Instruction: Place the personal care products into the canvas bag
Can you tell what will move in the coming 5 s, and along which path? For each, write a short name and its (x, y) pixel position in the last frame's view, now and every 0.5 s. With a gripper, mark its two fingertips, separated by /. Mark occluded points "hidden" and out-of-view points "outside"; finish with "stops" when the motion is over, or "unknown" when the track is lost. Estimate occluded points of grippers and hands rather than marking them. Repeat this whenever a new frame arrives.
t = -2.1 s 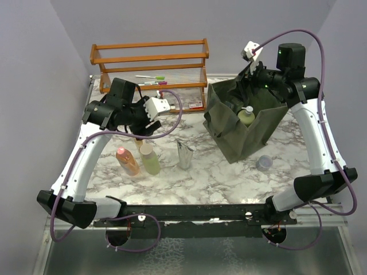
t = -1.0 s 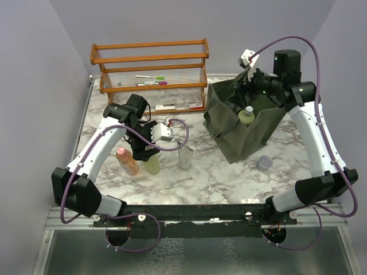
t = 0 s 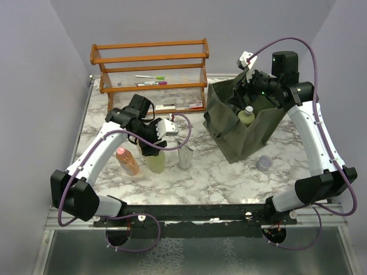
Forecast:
pale green bottle: (154, 156) (164, 148) (181, 136) (182, 133) (182, 133) (182, 133) (182, 133) (182, 133) (182, 133) (182, 131) (182, 128)
robot's left gripper: (156, 141)/(158, 154) (162, 133)/(166, 146) (178, 122)/(183, 134) (179, 119)/(186, 130) (178, 101)/(189, 117) (136, 82)/(155, 92) (124, 80)/(145, 87) (125, 83)/(145, 90) stops
robot's right gripper: (227, 100)/(237, 84) (227, 102)/(236, 86) (225, 102)/(234, 86) (217, 105)/(224, 88) (216, 99)/(222, 82) (183, 105)/(188, 86) (171, 126)/(177, 109) (177, 132)/(183, 118) (177, 132)/(182, 120) stops

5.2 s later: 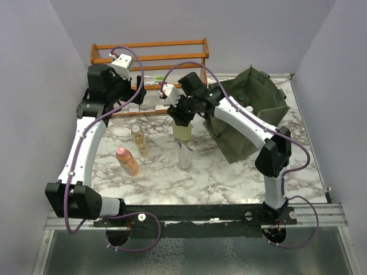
pale green bottle: (182, 126) (188, 106) (210, 87) (244, 81) (250, 91) (249, 101) (244, 106) (236, 107) (234, 112) (230, 119) hidden
robot's left gripper: (125, 84)/(145, 91) (127, 85)/(147, 92) (136, 87)/(153, 94) (166, 91)/(179, 103) (198, 100)/(207, 114) (210, 108)/(214, 114) (210, 111)/(211, 111) (209, 110)/(209, 111) (209, 110)/(209, 111) (208, 111)/(208, 111) (209, 106)/(209, 106)
robot's right gripper: (176, 124)/(180, 114) (178, 103)/(182, 92) (196, 74)/(204, 61) (231, 64)/(241, 53) (242, 75)/(252, 67) (242, 86)/(251, 78) (237, 92)/(245, 85) (228, 97)/(235, 90) (223, 103)/(229, 96) (218, 109)/(223, 103) (218, 113)/(224, 107)

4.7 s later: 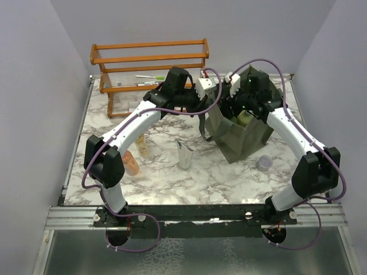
robot's left gripper: (208, 110)/(208, 110) (209, 104)/(210, 104) (208, 107)/(208, 108) (206, 110)/(206, 110) (207, 104)/(207, 105) (208, 101)/(209, 102) (209, 99)/(210, 100) (206, 106)/(206, 107) (206, 107)/(206, 108) (206, 106)/(206, 107) (203, 99)/(209, 111)
robot's right gripper: (217, 112)/(223, 105) (218, 115)/(224, 108) (218, 116)/(223, 110) (218, 117)/(224, 110) (218, 117)/(224, 110) (219, 117)/(225, 111) (220, 117)/(225, 111) (220, 119)/(225, 112) (217, 110)/(226, 99) (222, 98)/(233, 87) (226, 88)/(239, 74)

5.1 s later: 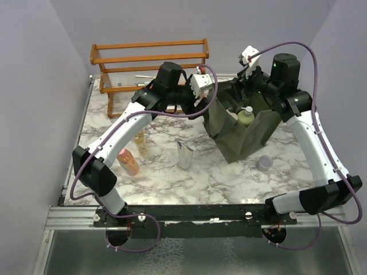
orange bottle with pink cap: (127, 161) (127, 161) (127, 161) (127, 161) (127, 161) (128, 161) (137, 162) (152, 150) (167, 128) (171, 125) (171, 125)
robot's left gripper: (201, 98)/(207, 113) (163, 85)/(174, 99) (129, 115)/(141, 130) (119, 144)/(131, 156) (120, 147)/(128, 155) (122, 149)/(127, 154) (134, 151)/(138, 157) (150, 137)/(152, 143) (165, 113)/(169, 118) (170, 112)/(174, 116) (168, 108)/(177, 118)
robot's right gripper: (225, 89)/(236, 75) (216, 92)/(224, 75) (195, 112)/(197, 92) (188, 121)/(188, 102) (189, 124)/(189, 106) (191, 124)/(191, 105) (192, 124)/(192, 105) (193, 126)/(194, 107) (198, 124)/(199, 104) (200, 124)/(201, 105) (201, 123)/(203, 104)

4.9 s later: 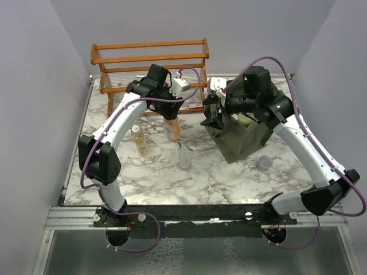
orange bottle with pink cap: (171, 125) (171, 125) (171, 125) (171, 125) (171, 125) (171, 125) (171, 125) (172, 125) (176, 119) (184, 96) (203, 80)
robot's left gripper: (169, 110)/(176, 118) (163, 96)/(177, 111) (126, 72)/(148, 81) (110, 68)/(134, 74) (108, 71)/(132, 77) (108, 72)/(133, 78) (109, 74)/(133, 79) (110, 75)/(134, 80) (113, 76)/(137, 82) (119, 80)/(140, 86) (132, 84)/(150, 91)
robot's right gripper: (200, 123)/(202, 104) (201, 124)/(203, 105) (188, 110)/(191, 92) (164, 120)/(171, 102) (165, 126)/(174, 110) (164, 125)/(172, 111) (165, 126)/(172, 115) (166, 125)/(171, 116) (170, 119)/(175, 109) (177, 94)/(183, 82) (200, 80)/(207, 67)

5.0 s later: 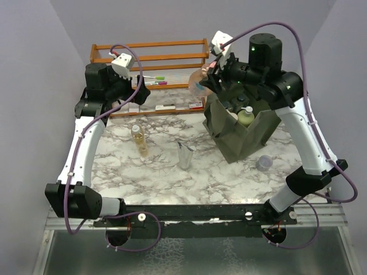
orange bottle with pink cap: (203, 80) (250, 68) (257, 89) (257, 95) (256, 102) (256, 105) (256, 105) (257, 105) (257, 105) (256, 106) (255, 114)
robot's left gripper: (132, 84)/(150, 91) (176, 97)/(189, 110) (199, 106)/(209, 118) (202, 106)/(210, 118) (201, 103)/(209, 118) (204, 94)/(211, 112) (238, 103)/(239, 126) (253, 118)/(255, 138) (255, 129)/(255, 134) (253, 137)/(253, 139) (249, 146)/(249, 148)
robot's right gripper: (200, 80)/(208, 67) (246, 67)/(257, 55) (253, 85)/(264, 75) (251, 88)/(261, 80) (250, 96)/(260, 88) (251, 100)/(260, 92) (253, 99)/(263, 92) (257, 96)/(267, 89) (256, 95)/(266, 87) (250, 102)/(259, 95) (250, 114)/(259, 107)

